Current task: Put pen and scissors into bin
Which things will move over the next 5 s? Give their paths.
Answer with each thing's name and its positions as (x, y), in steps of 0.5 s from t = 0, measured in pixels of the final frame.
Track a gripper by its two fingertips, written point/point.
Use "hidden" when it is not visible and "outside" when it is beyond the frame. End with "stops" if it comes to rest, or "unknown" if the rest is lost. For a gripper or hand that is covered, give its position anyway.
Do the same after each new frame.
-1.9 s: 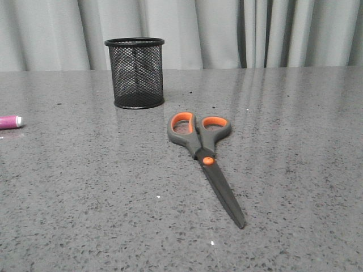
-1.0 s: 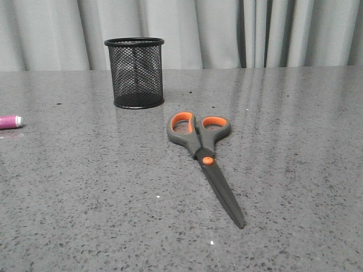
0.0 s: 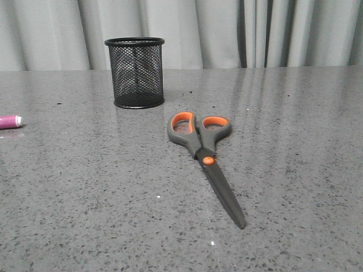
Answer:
pink pen: (10, 122) (10, 122) (10, 122) (10, 122) (10, 122) (6, 128) (24, 19) hidden (139, 29) (141, 59) (141, 59)
robot's left gripper: outside outside outside outside outside (7, 148)/outside (75, 5)/(78, 7) outside (163, 14)/(168, 13) outside outside
robot's right gripper: outside outside outside outside outside outside outside outside outside outside (202, 69)/(239, 69)

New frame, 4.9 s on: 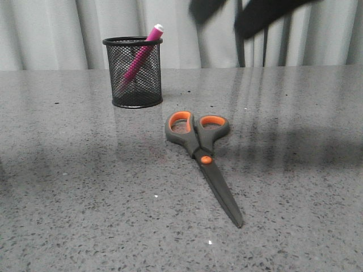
grey and orange scissors: (205, 153) (205, 153) (205, 153) (206, 152) (206, 123) (186, 12) hidden (125, 31) (124, 41) stops
robot's right gripper: (201, 13)/(239, 26) (191, 114)/(228, 108) (167, 147)/(209, 141) (176, 154)/(217, 146) (194, 152)/(212, 148) outside outside (113, 22)/(125, 21) (113, 28)/(130, 26) outside outside

